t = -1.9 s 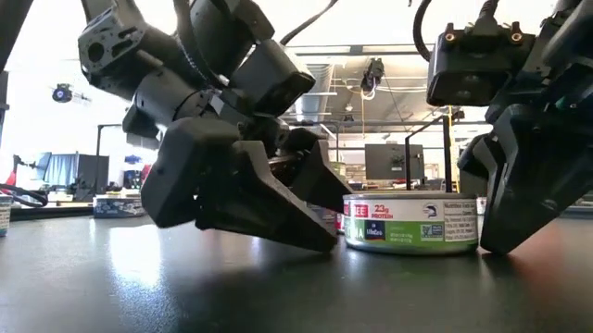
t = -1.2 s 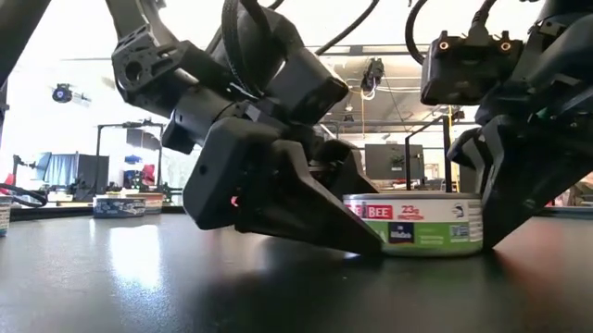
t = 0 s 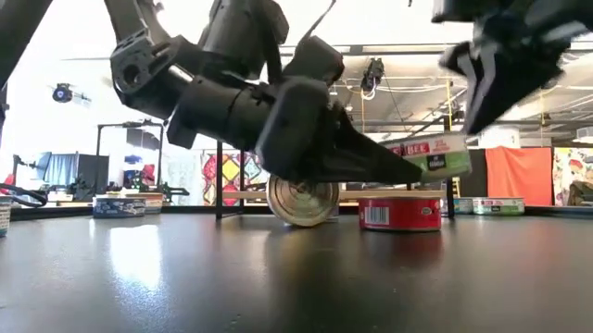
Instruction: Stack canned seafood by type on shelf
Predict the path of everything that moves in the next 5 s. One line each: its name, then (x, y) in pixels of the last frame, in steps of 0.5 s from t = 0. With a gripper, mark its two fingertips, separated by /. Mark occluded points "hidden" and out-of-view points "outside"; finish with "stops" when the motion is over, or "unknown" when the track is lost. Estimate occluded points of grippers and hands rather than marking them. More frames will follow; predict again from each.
green and white tuna can: (421, 159) (375, 146) (332, 150) (326, 160) (330, 171) (334, 182) stops
blue can with gold lid: (302, 192) (295, 191) (293, 192) (293, 192) (293, 192) (293, 192) (287, 203) (284, 207) stops
left gripper: (421, 175)/(397, 155) (383, 150)/(345, 154) (344, 148)/(305, 153) (334, 157)/(299, 160) (331, 170)/(302, 169) (328, 182)/(304, 179) (322, 136)/(291, 132) (311, 102)/(273, 107) (328, 59)/(296, 96) (321, 43)/(300, 82) (267, 47)/(260, 86)
right gripper: (472, 132)/(465, 129) (433, 67)/(428, 63) (370, 97)/(366, 94) (349, 124)/(345, 121) (339, 150)/(335, 146) (328, 176)/(324, 172) (325, 172)/(322, 169) (345, 114)/(341, 111) (430, 70)/(425, 68) (477, 98)/(473, 95) (471, 142)/(462, 142)

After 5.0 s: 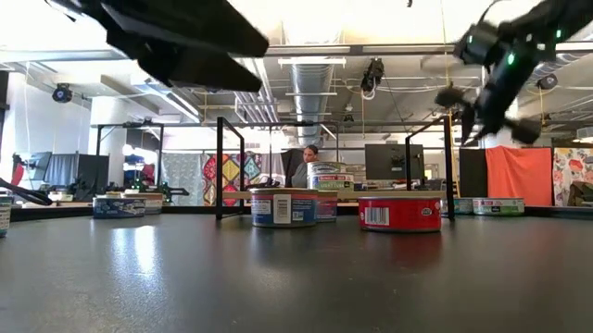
green and white tuna can: (498, 206) (498, 206) (498, 206) (515, 208) (514, 209) (509, 210) (504, 211) (560, 218) (578, 220) (582, 220) (585, 220)
left gripper: (267, 47)/(260, 86) (247, 64)/(243, 97) (228, 80)/(226, 107) (216, 76)/(219, 103) (210, 61)/(204, 69) (274, 73)/(272, 94) (356, 92)/(362, 134) (455, 197)/(432, 198) (507, 230)/(477, 215) (546, 236)/(517, 217) (585, 243)/(557, 220)
right gripper: (471, 142)/(462, 142) (492, 169)/(485, 168) (512, 197)/(508, 195) (528, 198)/(522, 196) (519, 196)/(513, 194) (509, 196)/(502, 193) (499, 195)/(493, 192) (543, 119)/(535, 114) outside outside outside

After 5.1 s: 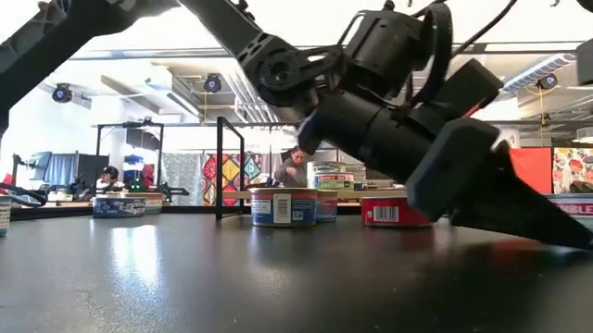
green and white tuna can: (586, 220) (587, 218) (571, 189) (513, 146) (367, 118) (339, 112) (324, 131) (327, 146) (333, 159) (328, 164) (329, 164)
left gripper: (591, 244)/(565, 220) (591, 235)/(567, 214) (591, 205)/(552, 186) (551, 162)/(496, 147) (382, 127)/(345, 122) (343, 118)/(316, 115) (324, 135)/(307, 129) (328, 150)/(308, 144) (333, 165)/(314, 157) (327, 170)/(310, 162) (328, 170)/(310, 162)
right gripper: outside outside outside (562, 114)/(554, 109) (463, 71)/(457, 67) (377, 91)/(372, 87) (327, 105)/(322, 101) (316, 130)/(313, 127) (322, 143)/(318, 140) (321, 154)/(317, 151) (322, 154)/(318, 151)

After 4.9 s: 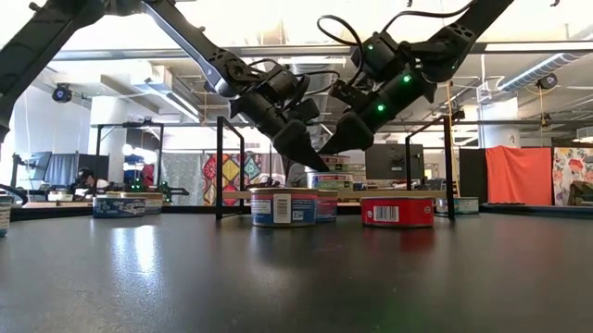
left gripper: (328, 170)/(310, 162) (328, 169)/(310, 162) (332, 169)/(309, 165) (336, 168)/(309, 166) (334, 167)/(309, 166) (323, 143)/(316, 153) (316, 126)/(310, 137) (307, 112)/(301, 119) (327, 124)/(313, 132) (354, 142)/(331, 154) (382, 160)/(348, 176)
right gripper: (322, 154)/(318, 152) (324, 153)/(321, 150) (327, 153)/(323, 150) (330, 152)/(326, 149) (331, 152)/(327, 149) (338, 155)/(334, 153) (338, 155)/(334, 153) (334, 157)/(331, 154) (354, 165)/(350, 162) (380, 174)/(375, 171) (406, 183)/(400, 180)

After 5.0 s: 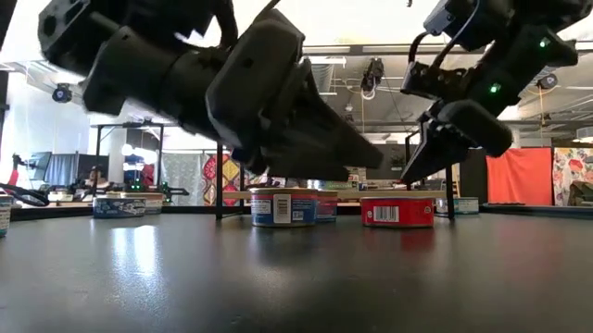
red tuna can: (397, 212) (372, 215) (375, 216) (382, 214) (386, 217) (381, 217) stops
left gripper: (382, 160)/(348, 176) (383, 229)/(341, 225) (372, 234)/(345, 225) (357, 230)/(337, 221) (352, 228)/(338, 223) (359, 237)/(343, 230) (344, 238)/(335, 232) (344, 238)/(335, 232) (343, 238)/(335, 232) (343, 239)/(335, 233) (351, 236)/(341, 231)
right gripper: (406, 183)/(400, 180) (371, 197)/(365, 193) (414, 182)/(409, 179) (433, 201)/(426, 195) (435, 198)/(430, 193) (441, 206)/(433, 200) (454, 191)/(443, 186) (453, 217)/(435, 195) (483, 213)/(438, 197) (456, 197)/(428, 203) (428, 210)/(411, 204)

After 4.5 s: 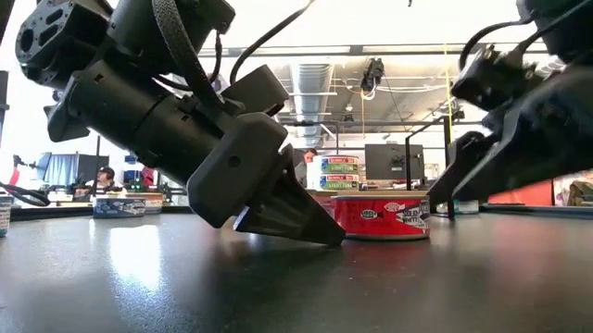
red tuna can: (381, 217) (379, 217) (377, 216) (379, 199) (388, 157) (394, 154) (396, 165) (396, 166) (394, 158) (391, 144) (390, 137)
black-framed wooden shelf: (335, 168) (335, 168) (335, 168) (335, 168) (335, 168) (335, 168) (339, 168) (344, 168) stops
left gripper: (343, 239)/(335, 233) (351, 236)/(341, 231) (359, 234)/(347, 228) (351, 231)/(338, 225) (317, 226)/(308, 222) (302, 225)/(294, 220) (305, 165)/(296, 166) (314, 64)/(300, 76) (312, 21)/(297, 35) (303, 17)/(289, 26) (295, 17)/(283, 25)
right gripper: (456, 197)/(428, 203) (428, 210)/(411, 204) (401, 223)/(393, 205) (387, 214)/(386, 190) (392, 170)/(395, 151) (394, 166)/(398, 149) (390, 174)/(405, 160) (383, 173)/(417, 161) (379, 164)/(420, 154) (375, 150)/(417, 141) (372, 144)/(415, 135)

